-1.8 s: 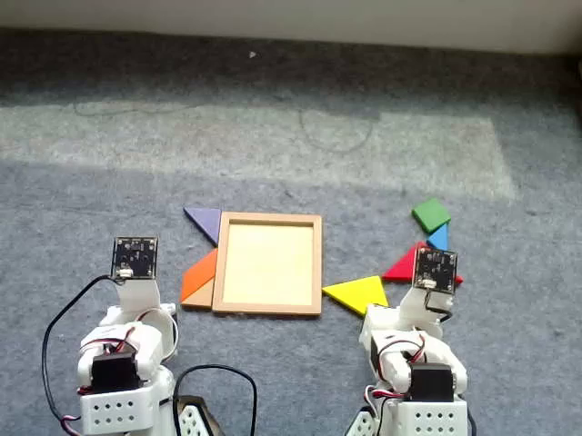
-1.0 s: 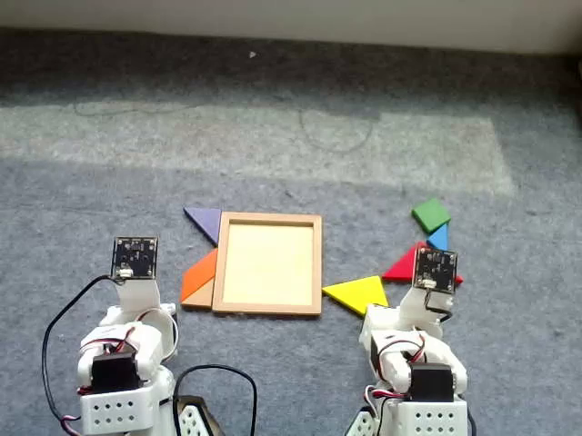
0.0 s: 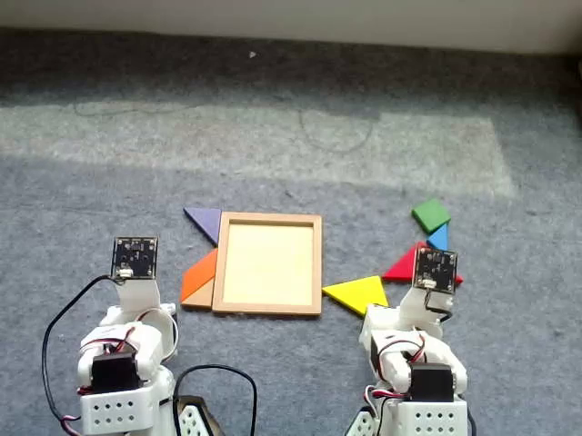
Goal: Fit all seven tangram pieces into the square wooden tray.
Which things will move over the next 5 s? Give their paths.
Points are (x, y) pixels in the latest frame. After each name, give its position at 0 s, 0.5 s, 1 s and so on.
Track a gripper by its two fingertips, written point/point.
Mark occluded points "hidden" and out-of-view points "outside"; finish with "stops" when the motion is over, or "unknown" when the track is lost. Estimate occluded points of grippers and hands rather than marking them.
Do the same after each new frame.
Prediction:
left gripper: (138, 313)/(145, 313) (126, 307)/(134, 306) (120, 299)/(127, 300) stops
right gripper: (398, 316)/(406, 318) (398, 316)/(406, 318) (412, 289)/(419, 291) (419, 261)/(427, 261) (416, 261)/(423, 262) (417, 261)/(423, 265) (420, 258)/(426, 268) (421, 250)/(433, 277) (422, 252)/(435, 286) (431, 249)/(442, 282) (445, 241)/(454, 268)

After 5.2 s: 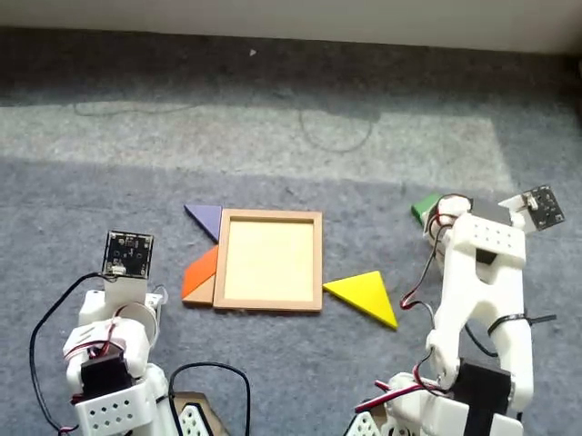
red large triangle: hidden hidden hidden hidden (460, 248) (460, 248) (460, 248) hidden (472, 242) (477, 234) (478, 220)
blue small triangle: hidden (441, 235) hidden hidden (441, 235) (441, 235) (441, 235) (441, 235) (443, 233) (445, 220) (444, 214)
right gripper: (451, 235)/(460, 257) (461, 234)/(471, 259) (439, 233)/(460, 253) (448, 253)/(485, 252) (457, 264)/(497, 252) (458, 272)/(497, 254) (458, 269)/(498, 253) (460, 268)/(495, 253) (468, 262)/(495, 252) (471, 249)/(497, 242) (474, 239)/(498, 233)

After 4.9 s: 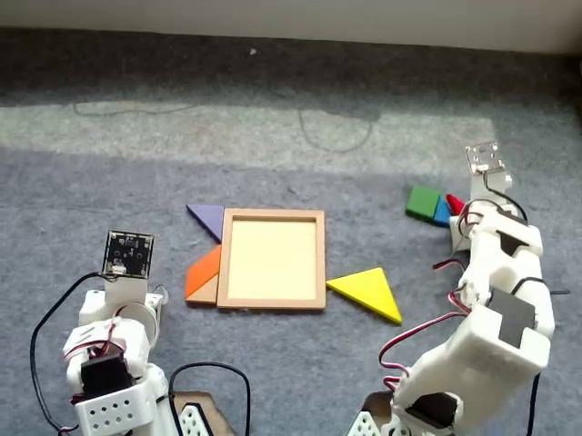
red large triangle: (475, 219) (489, 223) hidden (400, 248) hidden hidden hidden (275, 260) (274, 257) (273, 268) (273, 285)
right gripper: (473, 240)/(497, 233) (480, 235)/(502, 230) (463, 251)/(485, 245) (421, 263)/(443, 255) (351, 272)/(370, 259) (308, 275)/(324, 259) (285, 280)/(300, 263) (276, 277)/(290, 258) (276, 274)/(291, 256) (272, 284)/(287, 264) (265, 300)/(281, 274)

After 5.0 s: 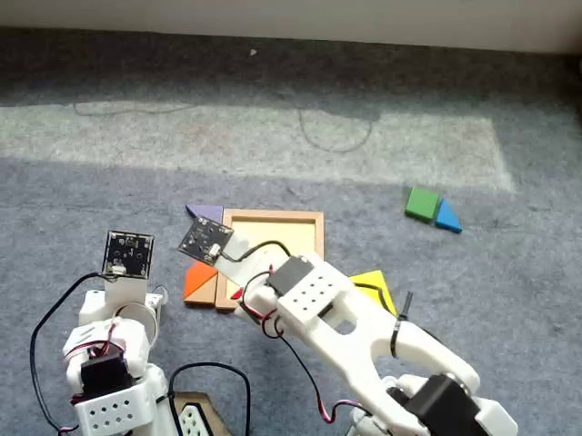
yellow large triangle: (368, 294) hidden hidden hidden (371, 288) (372, 286) (373, 288) (379, 305) (380, 327) (374, 335) (371, 338)
right gripper: (265, 300)/(281, 274) (314, 302)/(336, 280) (356, 298)/(381, 279) (359, 300)/(384, 279) (361, 301)/(388, 280) (363, 299)/(388, 279) (364, 302)/(388, 282) (365, 302)/(390, 285) (366, 307)/(396, 286) (366, 297)/(401, 275) (368, 302)/(408, 281)

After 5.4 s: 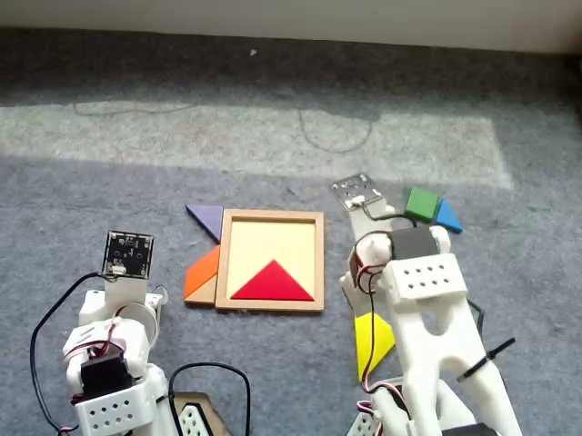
yellow large triangle: (371, 338) (371, 338) (371, 339) (368, 340) (354, 310) (328, 278) (297, 257) (266, 237) stops
right gripper: (371, 313)/(416, 295) (359, 335)/(407, 322) (351, 346)/(393, 332) (352, 347)/(387, 334) (344, 317)/(376, 305) (318, 287)/(351, 273) (285, 266)/(319, 252) (253, 246)/(287, 231) (284, 233)/(318, 220) (294, 244)/(324, 226) (296, 257)/(320, 233)

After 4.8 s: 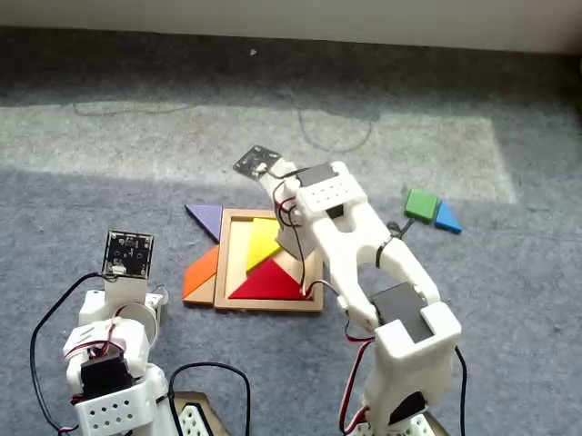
red large triangle: (271, 285) (270, 285) (269, 285) (255, 291) (232, 300) (219, 300) (219, 300) (220, 300) (216, 296) (207, 289) (204, 286)
yellow large triangle: (266, 237) (263, 237) (259, 237) (246, 240) (228, 245) (217, 246) (217, 246) (217, 246) (218, 243) (219, 238) (219, 236)
square wooden tray: (270, 260) (270, 260) (270, 260) (260, 266) (243, 277) (232, 277) (232, 277) (232, 276) (229, 274) (223, 270) (221, 269)
purple triangle: (209, 219) (209, 219) (209, 219) (206, 218) (200, 216) (193, 214) (193, 214) (193, 214) (192, 213) stops
orange parallelogram: (200, 271) (200, 271) (200, 271) (191, 268) (175, 264) (165, 262) (165, 262) (165, 262) (160, 258) (152, 252) (149, 250)
tan small triangle: (203, 292) (203, 292) (203, 292) (191, 290) (170, 285) (158, 283) (158, 283) (158, 283) (153, 280) (143, 273) (139, 271)
left gripper: (121, 302)/(128, 302) (121, 302)/(128, 302) (121, 302)/(128, 302) (121, 302)/(128, 302) (121, 302)/(128, 302) (115, 303)/(123, 303) (95, 307)/(102, 305) stops
right gripper: (300, 257)/(326, 233) (290, 256)/(312, 231) (280, 256)/(298, 229) (275, 254)/(292, 228) (273, 251)/(291, 227) (264, 259)/(283, 233) (239, 272)/(255, 246) (230, 281)/(242, 253) (230, 272)/(243, 244) (235, 250)/(251, 225) (260, 223)/(279, 199)

